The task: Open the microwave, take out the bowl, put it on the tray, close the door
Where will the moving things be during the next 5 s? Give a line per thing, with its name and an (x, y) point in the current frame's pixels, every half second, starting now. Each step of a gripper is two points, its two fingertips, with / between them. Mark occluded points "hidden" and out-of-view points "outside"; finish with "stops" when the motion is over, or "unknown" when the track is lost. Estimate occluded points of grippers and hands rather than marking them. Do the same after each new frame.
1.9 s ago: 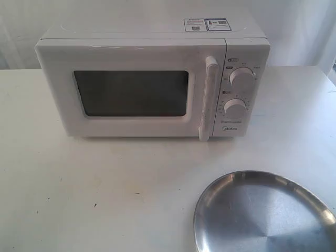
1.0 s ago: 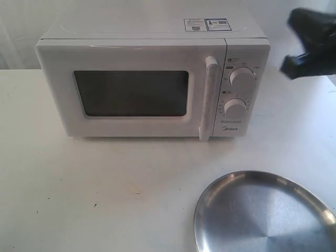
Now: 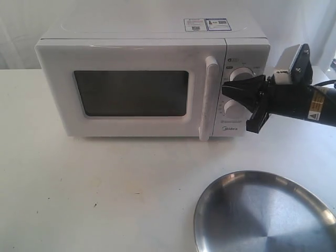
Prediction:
robot's right gripper: (225, 85)/(226, 84) (203, 113)/(214, 92) (184, 113)/(196, 94) (186, 120)/(196, 100) (191, 110)/(200, 96) (204, 99)/(208, 92) (214, 82)/(215, 82) (206, 109)/(213, 86) (216, 104)/(228, 88) (189, 112)/(200, 95) (182, 113)/(192, 96)

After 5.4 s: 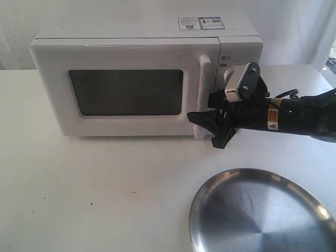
robot's right gripper: (185, 114)/(194, 96) (186, 112)/(196, 95) (200, 94)/(203, 87) (191, 95)/(191, 94) (239, 67)/(239, 67) (230, 84)/(235, 80) (207, 117)/(208, 115) (227, 82)/(227, 82) (230, 73)/(230, 72) (224, 93)/(224, 93) (199, 110)/(211, 89)

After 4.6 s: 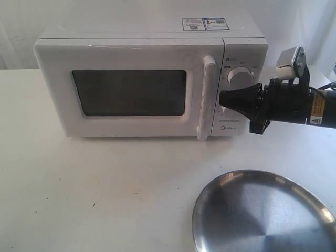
robot's right gripper: (223, 96)/(224, 94) (194, 109)/(206, 88) (182, 114)/(194, 93) (179, 122)/(189, 100) (184, 124)/(194, 103) (205, 70)/(208, 67) (191, 100)/(198, 87) (219, 97)/(229, 86) (212, 103)/(231, 86) (202, 96)/(221, 80) (188, 80)/(196, 74)

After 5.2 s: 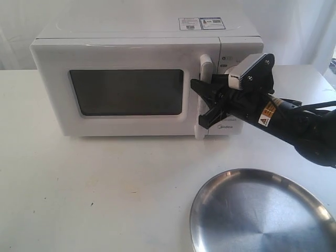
white microwave door: (129, 89) (129, 89) (127, 98) (124, 107) (124, 111) (97, 137) (38, 147) (26, 150) stops
robot's right gripper: (186, 80)/(194, 73) (185, 82)/(192, 75) (186, 86)/(193, 77) (170, 119)/(173, 110) (178, 147)/(182, 126) (168, 203)/(168, 176) (140, 106)/(155, 79) (125, 89)/(135, 70) (127, 89)/(135, 76) (62, 108)/(62, 106) (91, 165)/(91, 163)

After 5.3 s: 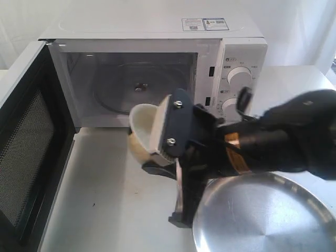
white microwave door: (26, 150) (26, 150) (26, 150) (26, 150) (39, 144) (103, 115) (131, 95) (132, 89) stops
cream bowl: (153, 134) (229, 158) (250, 173) (266, 185) stops
robot's right gripper: (143, 167)/(144, 164) (244, 194)/(252, 184) (63, 48)/(68, 43) outside outside (93, 9)/(93, 8) (170, 14)/(170, 14) (227, 17)/(227, 17) (285, 90)/(285, 90) outside outside

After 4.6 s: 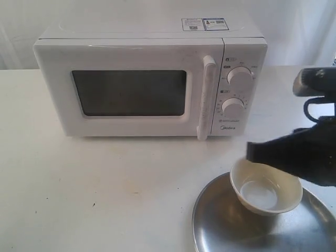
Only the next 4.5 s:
robot's right gripper: (304, 142)/(304, 142) outside outside outside outside outside stops

